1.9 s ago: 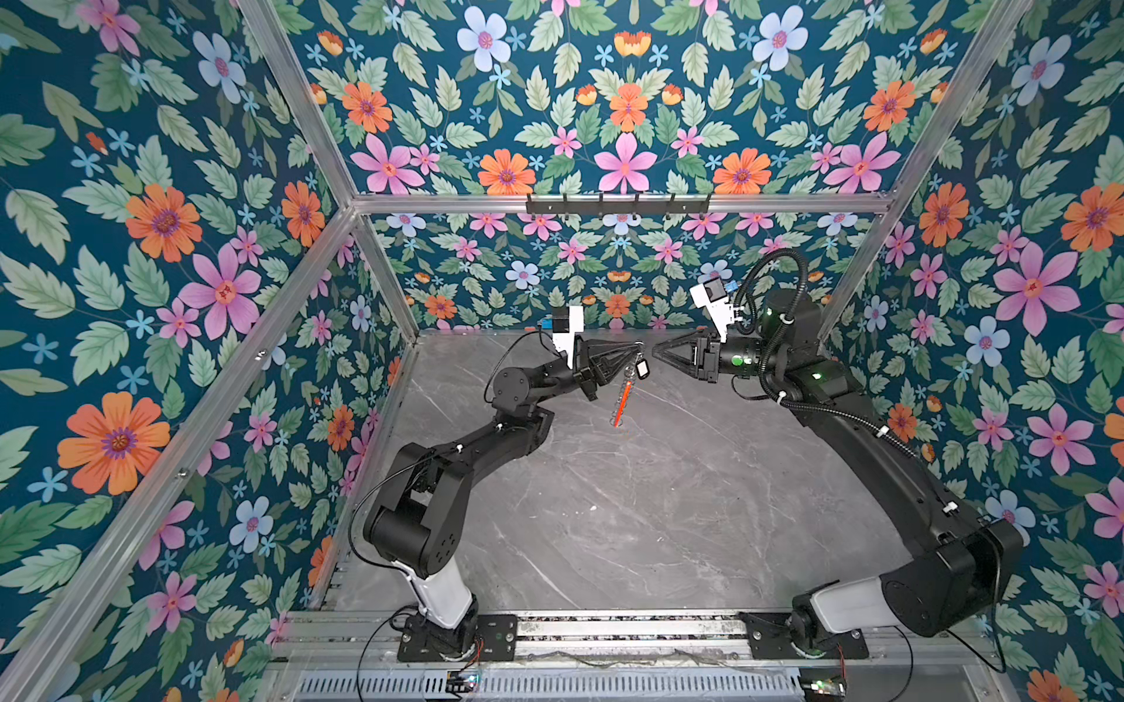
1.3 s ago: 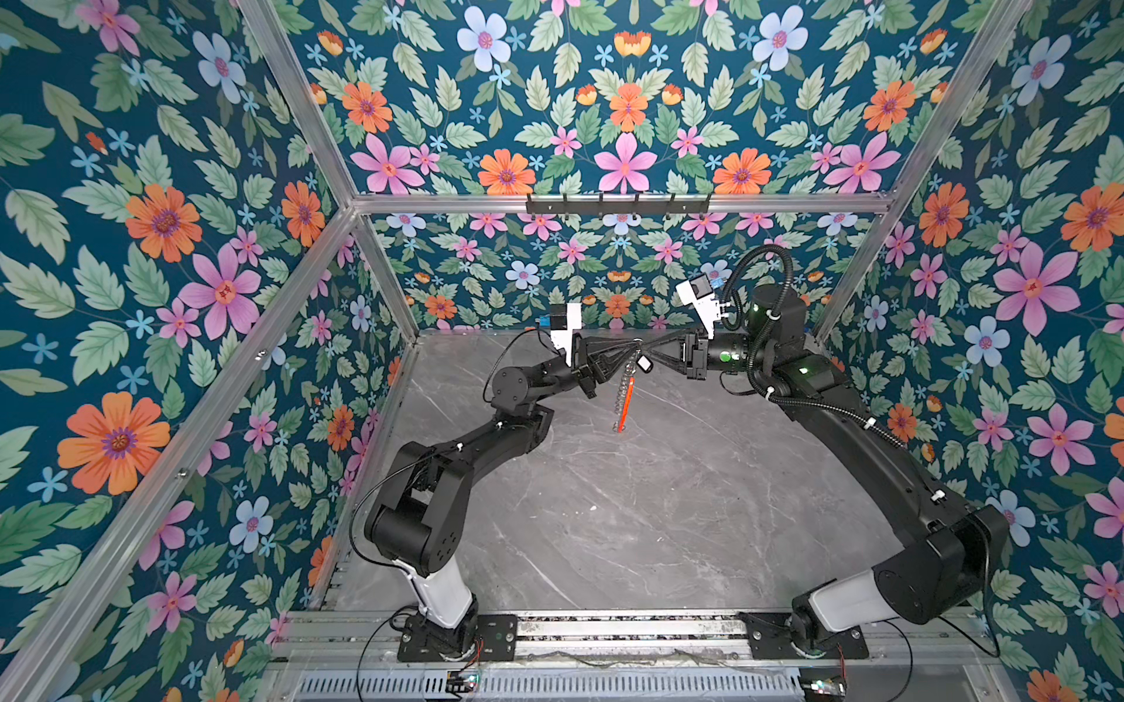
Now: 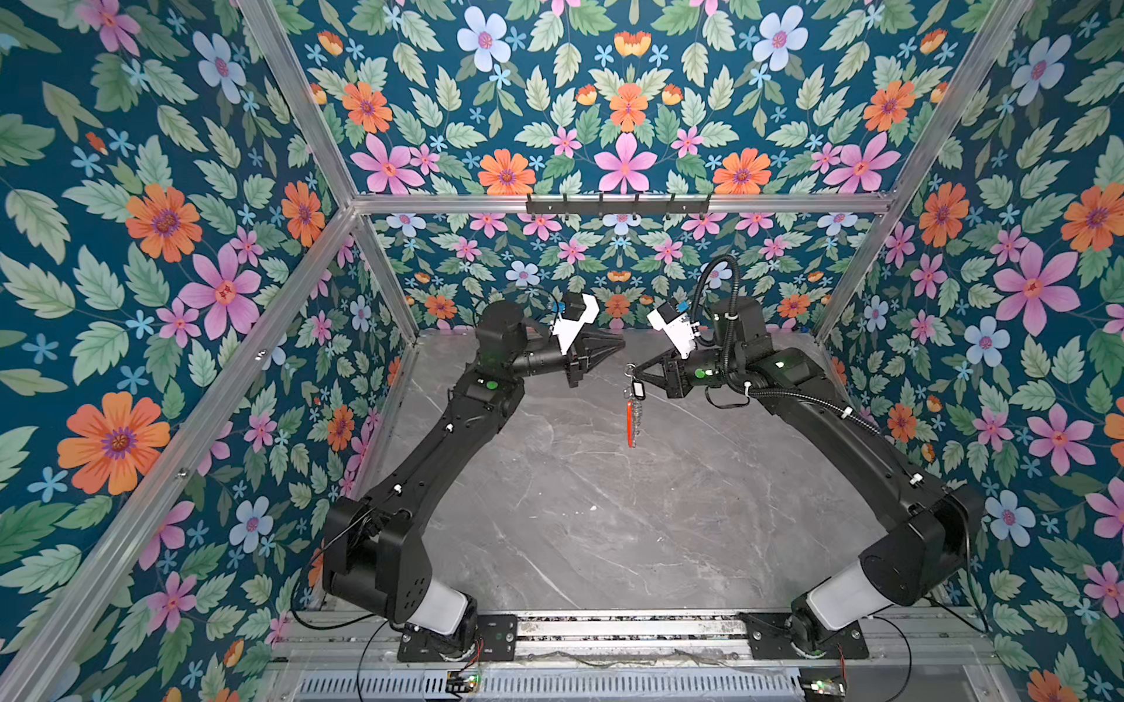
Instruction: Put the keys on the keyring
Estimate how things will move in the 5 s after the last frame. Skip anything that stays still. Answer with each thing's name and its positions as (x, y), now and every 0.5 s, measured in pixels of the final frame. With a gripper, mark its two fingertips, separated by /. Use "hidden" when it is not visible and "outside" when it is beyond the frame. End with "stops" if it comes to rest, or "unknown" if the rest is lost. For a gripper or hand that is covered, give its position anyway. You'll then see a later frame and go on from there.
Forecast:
large metal keyring with red handle: (634, 409) (625, 419) (625, 421) (622, 419) (627, 417) (630, 398) (630, 395) (614, 392) (630, 388) stops
robot's left gripper: (622, 340)/(624, 344) (624, 359)/(626, 368) (632, 370)/(634, 378) (633, 373)/(634, 379) (635, 378)/(635, 378) (635, 358)/(636, 359) (636, 345)/(636, 345) stops
robot's right gripper: (635, 372)/(635, 372) (634, 382)/(635, 382) (633, 384)/(633, 384) (634, 383)/(634, 383) (635, 382)/(635, 382) (644, 383)/(650, 377) (637, 373)/(645, 365) (630, 369)/(630, 368) (625, 379)/(630, 374) (654, 365)/(661, 358) (646, 351)/(649, 347)

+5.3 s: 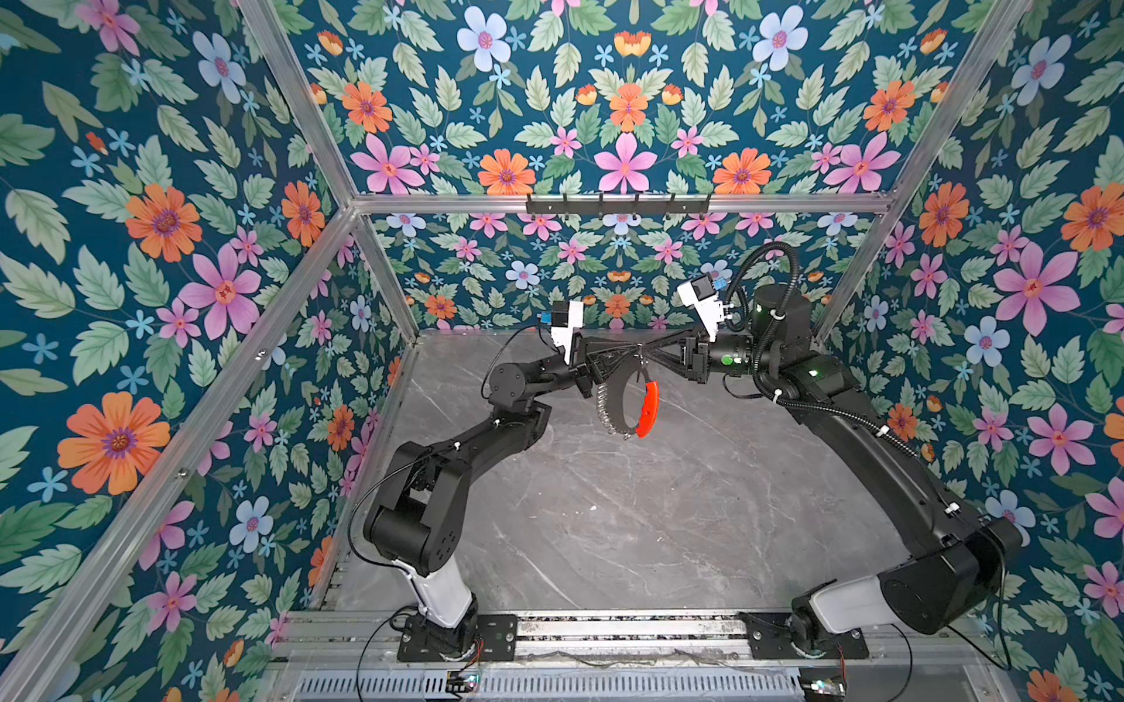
large metal keyring with red handle: (627, 395) (634, 394) (640, 395) (642, 413) (639, 418) (638, 421) (643, 418) (639, 414) (634, 398) (629, 385) (615, 369)
key with black and white tag: (641, 370) (643, 370) (645, 373) (650, 394) (647, 401) (646, 400) (649, 398) (646, 391) (643, 371) (639, 362) (633, 357)
robot's left gripper: (636, 346)/(636, 346) (637, 344)/(638, 345) (633, 344)/(637, 356) (630, 363)/(633, 371) (641, 370)/(643, 380) (648, 372)/(649, 379) (647, 377)/(648, 379) (644, 377)/(644, 377) (639, 349)/(639, 349) (635, 336)/(635, 337) (636, 329)/(636, 330)
robot's right gripper: (644, 349)/(646, 346) (643, 349)/(644, 348) (650, 349)/(650, 349) (655, 374)/(655, 374) (651, 382)/(651, 382) (649, 382)/(649, 382) (649, 381)/(649, 381) (647, 379)/(654, 371) (651, 361)/(661, 351) (640, 355)/(648, 346) (632, 353)/(632, 352)

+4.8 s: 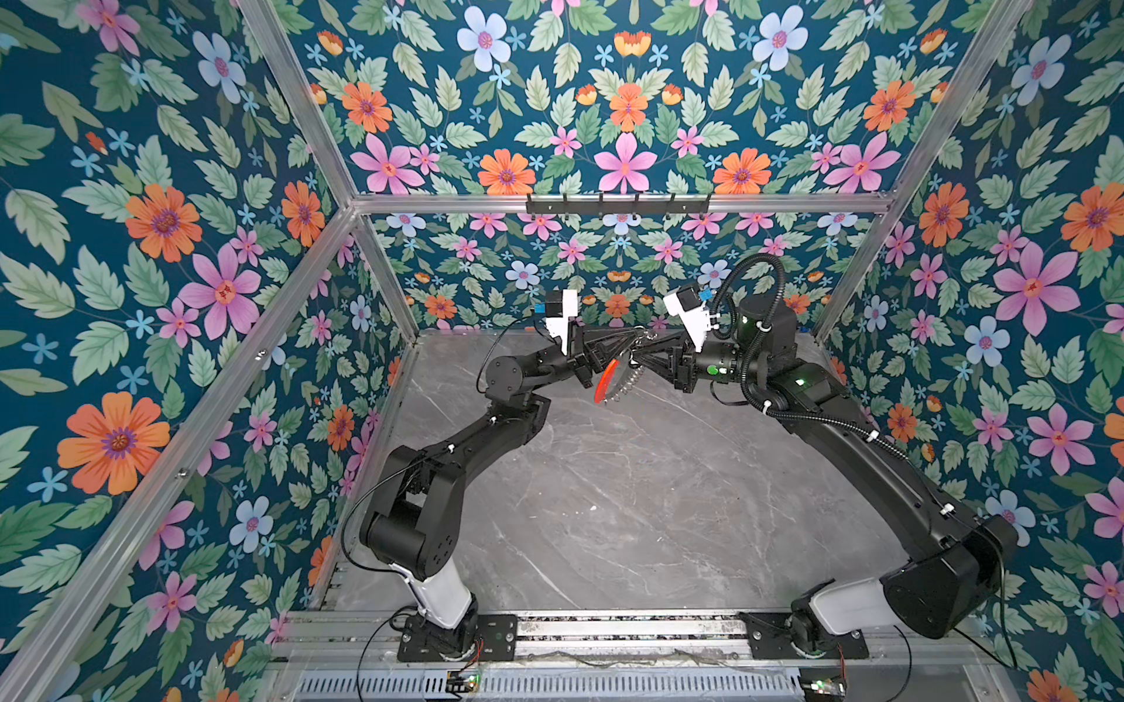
large metal keyring with red handle: (618, 372) (608, 362) (629, 372) (654, 384) (661, 387) (659, 387) (657, 386) (640, 396) (623, 405) (639, 412) (630, 408)
key with black and white tag: (634, 358) (630, 356) (645, 355) (651, 353) (653, 353) (655, 354) (657, 355) (649, 371) (641, 388) stops
robot's left gripper: (635, 331)/(635, 332) (638, 328)/(638, 328) (637, 330)/(637, 331) (641, 333)/(641, 334) (644, 332)/(644, 332) (645, 332)/(645, 332) (644, 332)/(644, 333) (634, 338)/(638, 348) (637, 365)/(639, 376) (639, 366)/(640, 371) (640, 376)/(640, 376)
robot's right gripper: (634, 354)/(636, 351) (628, 349)/(629, 348) (664, 356)/(673, 346) (658, 333)/(661, 328) (654, 337)/(656, 333) (652, 334)/(654, 332) (652, 333)/(652, 333) (646, 361)/(646, 361) (645, 371)/(645, 371) stops

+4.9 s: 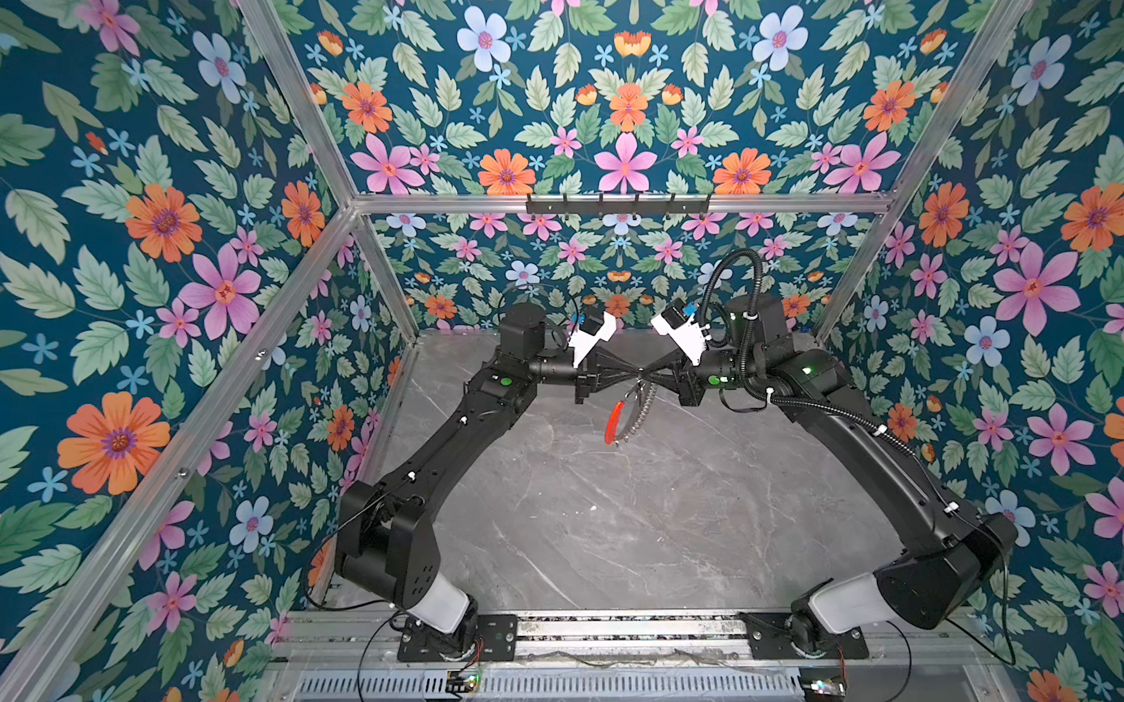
large metal keyring with red handle: (629, 411) (636, 398) (631, 393) (612, 382) (614, 378) (644, 386) (632, 387) (644, 383) (616, 386) (646, 383) (631, 386)
key with black and white tag: (641, 393) (642, 372) (638, 357) (631, 353) (633, 352) (648, 350) (645, 353) (647, 355) stops
robot's left gripper: (641, 374)/(641, 375) (638, 357)/(638, 358) (633, 339)/(633, 340) stops
robot's right gripper: (642, 373)/(642, 373) (645, 368)/(653, 359) (638, 360)/(645, 351) (628, 358)/(629, 357) (628, 356)/(628, 355) (654, 355)/(655, 355) (649, 355)/(650, 355) (644, 364)/(649, 357) (659, 349)/(666, 341) (647, 339)/(649, 336) (645, 338)/(645, 338)

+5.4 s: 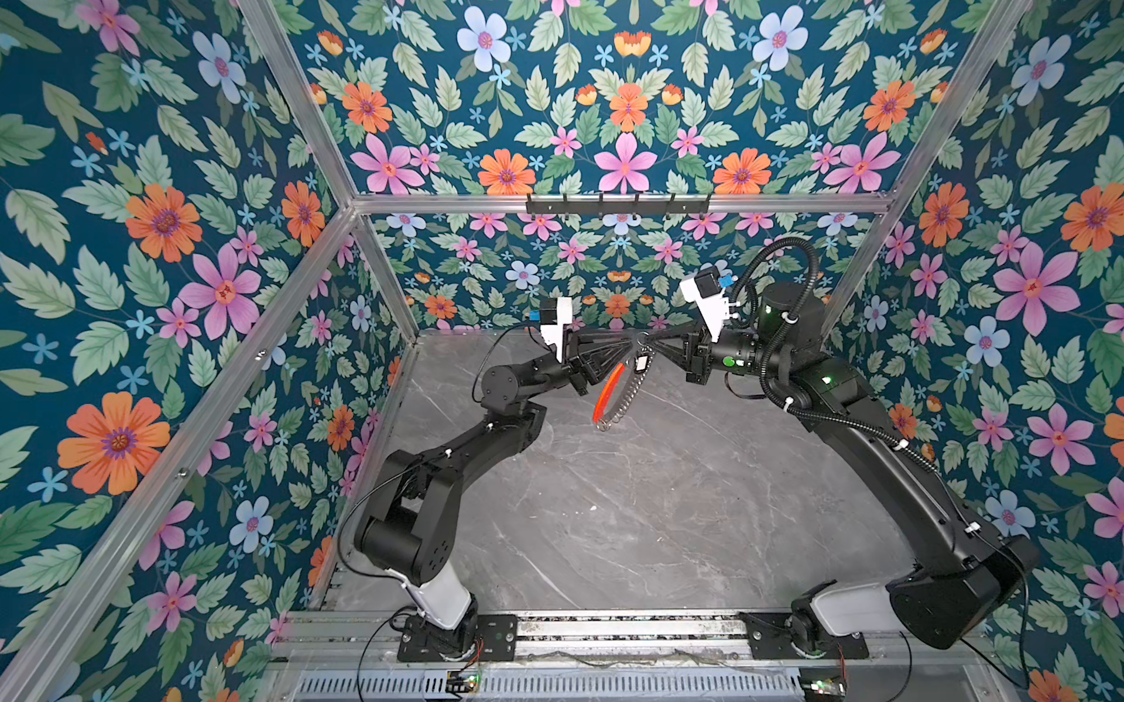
large metal keyring with red handle: (618, 388) (638, 390) (638, 398) (639, 408) (637, 408) (633, 393) (626, 377) (618, 362) (613, 358) (623, 376) (632, 390)
robot's left gripper: (628, 335)/(630, 343) (633, 344)/(635, 354) (636, 347)/(637, 357) (636, 349)/(638, 359) (640, 353)/(640, 359) (640, 356)/(640, 356) (633, 333)/(633, 334) stops
robot's right gripper: (647, 338)/(647, 338) (649, 355)/(649, 355) (645, 362)/(645, 362) (645, 362)/(645, 362) (643, 361)/(643, 361) (645, 365)/(653, 354) (648, 359)/(655, 350) (629, 357)/(630, 354) (623, 354)/(623, 354) (647, 356)/(647, 356) (650, 351)/(650, 351)

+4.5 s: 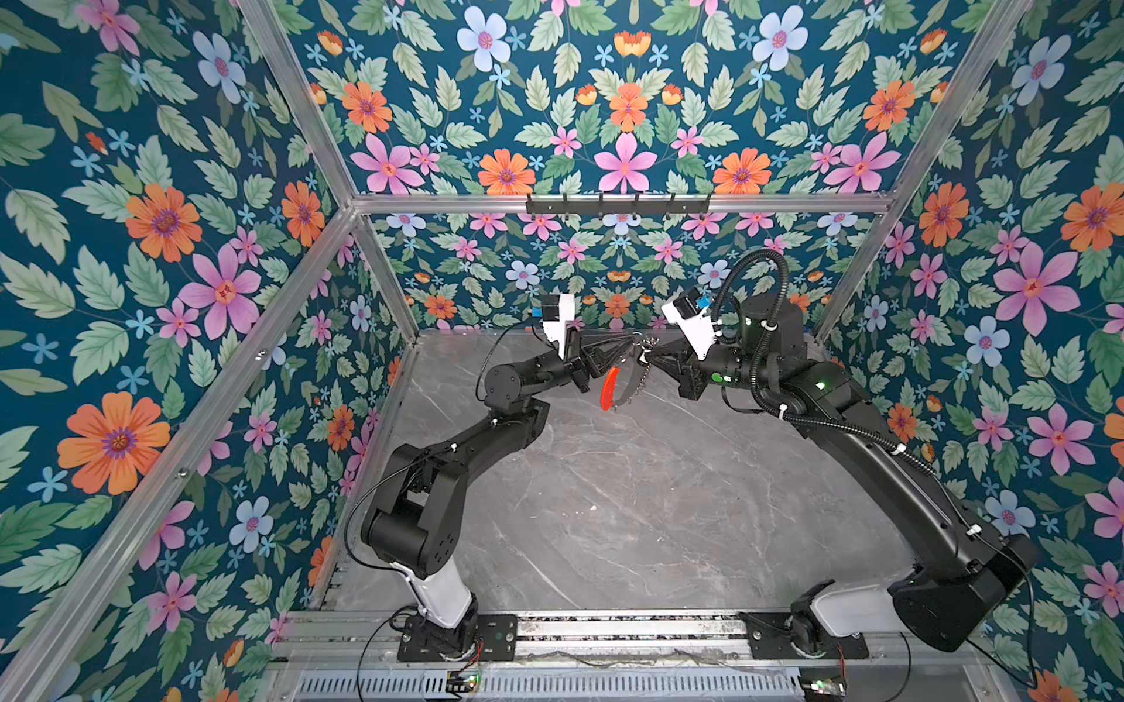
large metal keyring with red handle: (623, 376) (632, 390) (627, 386) (622, 379) (627, 379) (626, 387) (627, 392) (683, 403) (686, 423) (669, 435) (666, 437)
key with black and white tag: (643, 355) (646, 353) (638, 355) (636, 353) (642, 354) (643, 356) (634, 369) (686, 387) (678, 413) (651, 434) (645, 441)
robot's left gripper: (631, 335)/(631, 336) (631, 336)/(631, 336) (631, 336)/(631, 336) (632, 335)/(633, 335) (633, 334)/(633, 335) (631, 338)/(631, 338) (630, 345)/(630, 345) (685, 364)/(685, 364) (658, 412)/(658, 412) (607, 398)/(633, 412) (485, 413)/(528, 421)
robot's right gripper: (647, 356)/(647, 356) (650, 351)/(650, 351) (641, 356)/(641, 356) (640, 352)/(640, 352) (646, 357)/(646, 357) (647, 360)/(647, 360) (644, 371)/(656, 359) (726, 355)/(745, 353) (722, 359)/(739, 359) (726, 368)/(767, 374) (762, 446)/(805, 457)

